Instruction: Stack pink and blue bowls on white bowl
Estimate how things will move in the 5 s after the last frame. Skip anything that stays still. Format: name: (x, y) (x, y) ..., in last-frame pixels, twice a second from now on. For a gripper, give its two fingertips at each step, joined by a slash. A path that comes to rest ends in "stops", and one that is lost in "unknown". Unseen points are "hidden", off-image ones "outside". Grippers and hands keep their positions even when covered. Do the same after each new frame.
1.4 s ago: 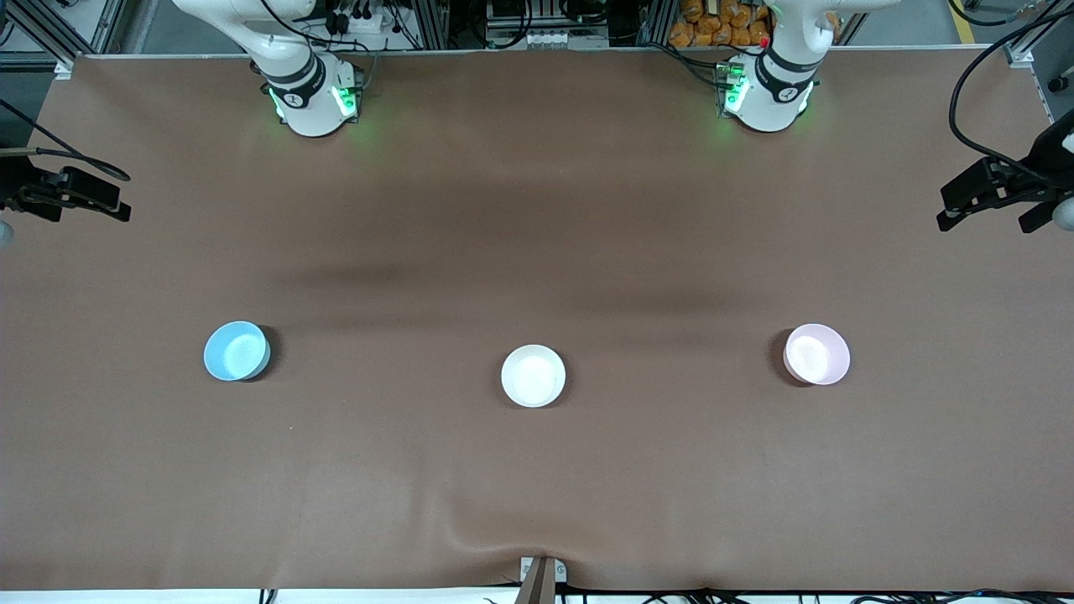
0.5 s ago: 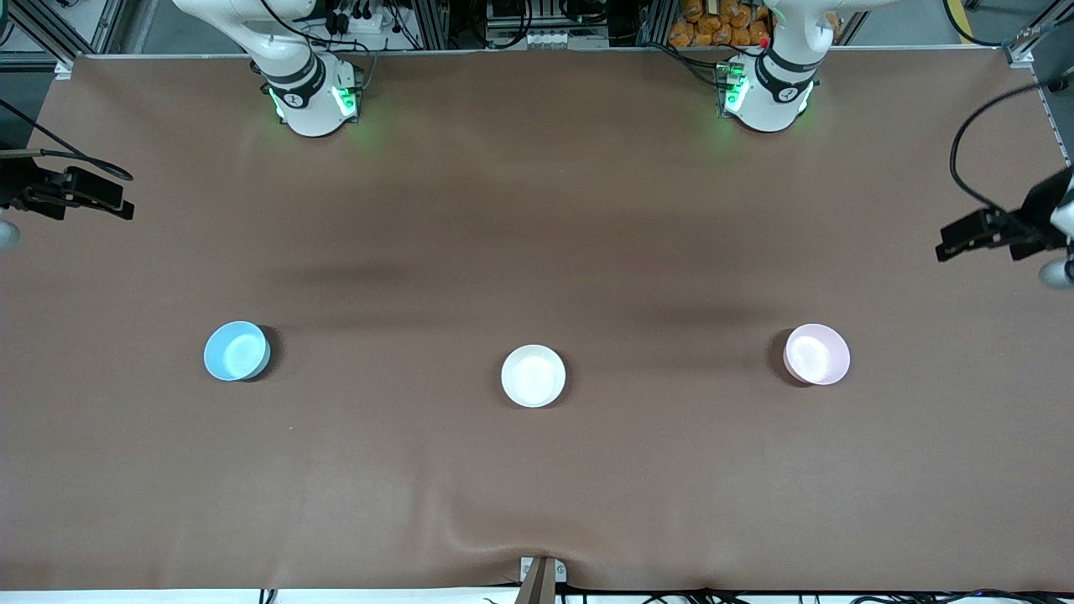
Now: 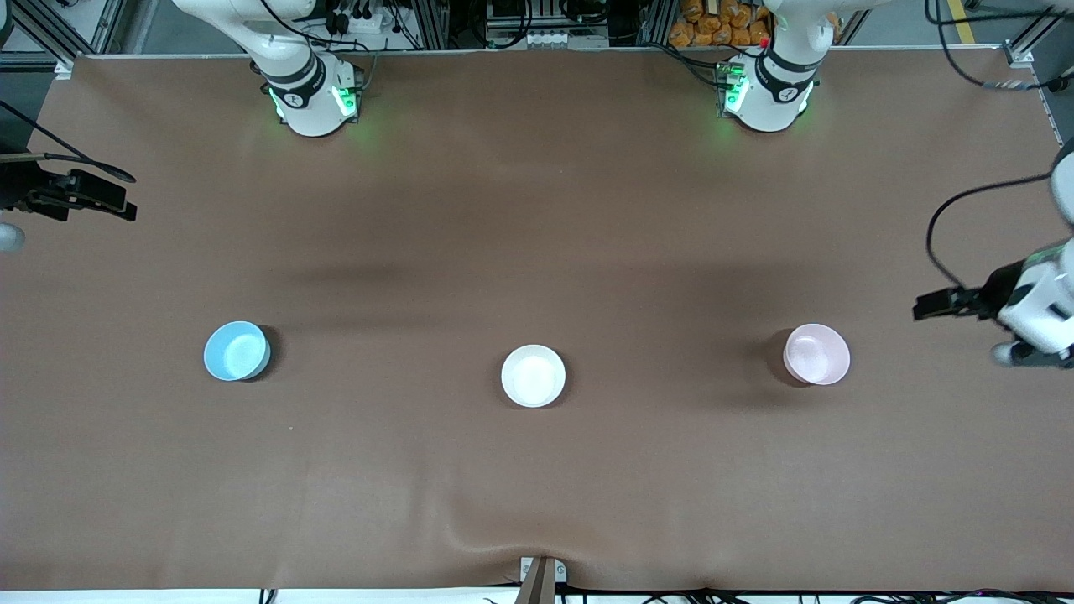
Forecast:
pink bowl: (817, 354) (817, 354) (817, 354) (817, 354) (818, 358) (797, 372) (733, 382) (645, 379) (588, 374) (559, 376) (530, 379)
robot's left gripper: (919, 313)/(978, 312) (871, 339)/(922, 338) (849, 356)/(892, 356) (834, 363)/(863, 365) (845, 364)/(853, 365) (845, 373)/(846, 373) (778, 389)/(779, 389) (669, 371)/(669, 371) (600, 368)/(601, 368) (571, 373)/(572, 373) (559, 373)/(560, 373)
robot's right gripper: (70, 214)/(132, 214) (70, 215)/(132, 214) (71, 215)/(133, 214) (71, 215)/(133, 214) (71, 214)/(134, 214) (76, 215)/(137, 215) (77, 216)/(139, 215) (78, 216)/(139, 215) (78, 216)/(139, 215) (93, 228)/(152, 228) (126, 286)/(175, 286)

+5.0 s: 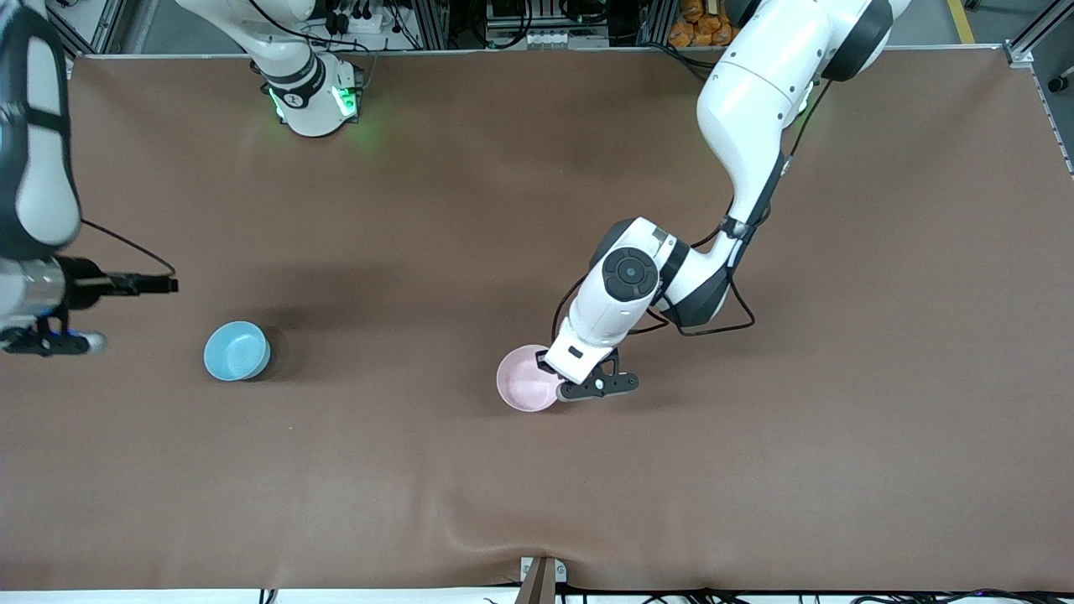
blue bowl: (237, 351) (237, 351) (237, 351) (242, 347) (267, 331) (292, 314) (340, 313) (414, 328) (488, 344) (534, 357) (534, 366)
robot's left gripper: (559, 373)/(560, 373) (560, 374)/(561, 374) (558, 371)/(558, 371) (542, 372)/(572, 368) (556, 378)/(604, 370) (665, 384)/(721, 374) (784, 373)/(845, 361) (868, 299)/(936, 290) (894, 245)/(962, 237) (897, 239)/(966, 233) (899, 238)/(968, 232)
robot's right gripper: (126, 286)/(175, 286) (168, 330)/(213, 330) (199, 358)/(241, 358) (204, 356)/(235, 356) (213, 355)/(215, 355) (233, 320)/(234, 320) (340, 302)/(341, 302) (464, 308)/(465, 308) (514, 333)/(516, 334) (513, 345)/(515, 346) (510, 352)/(512, 354)

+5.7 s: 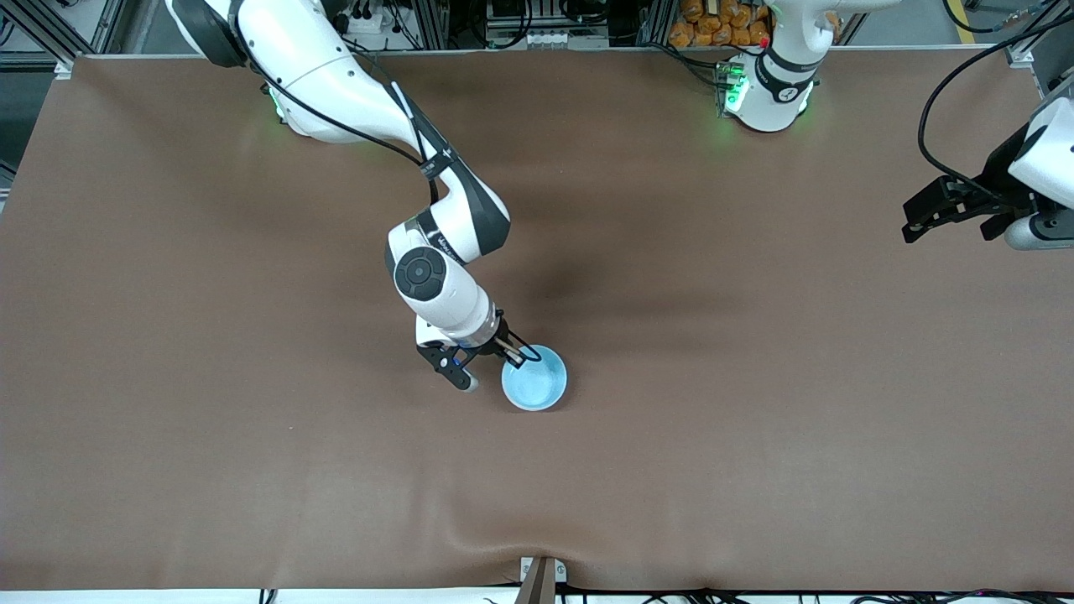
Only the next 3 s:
robot's right gripper: (510, 356)/(514, 359) (503, 350)/(523, 366) (458, 344)/(493, 373) (333, 330)/(378, 348) (222, 303)/(269, 306) (127, 260)/(188, 255) (48, 222)/(116, 217)

